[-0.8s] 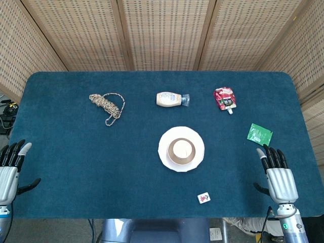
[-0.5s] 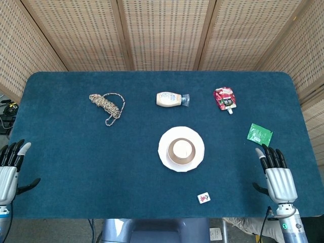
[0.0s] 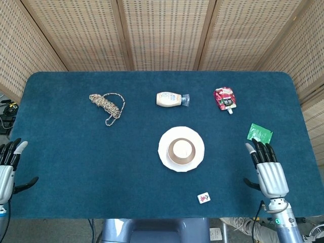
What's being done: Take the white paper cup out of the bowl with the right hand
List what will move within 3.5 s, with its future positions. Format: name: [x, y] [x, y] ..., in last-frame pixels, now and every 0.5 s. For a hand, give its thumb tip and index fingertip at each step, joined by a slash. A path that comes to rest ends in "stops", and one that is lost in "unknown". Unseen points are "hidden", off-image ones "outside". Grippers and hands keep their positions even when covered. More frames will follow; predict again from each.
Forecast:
white paper cup: [182, 149] [182, 149] [182, 149] [182, 150] [180, 148] [198, 137] [225, 139] [234, 143]
left robot hand: [38, 177]/[27, 142] [41, 180]/[31, 144] [42, 180]/[32, 144] stops
right robot hand: [244, 179]/[246, 144] [210, 172]/[203, 140] [192, 165]/[186, 137] [185, 162]/[180, 137] [183, 157]/[179, 134] [200, 145]/[200, 121] [226, 147]/[228, 125] [234, 152]/[237, 121]

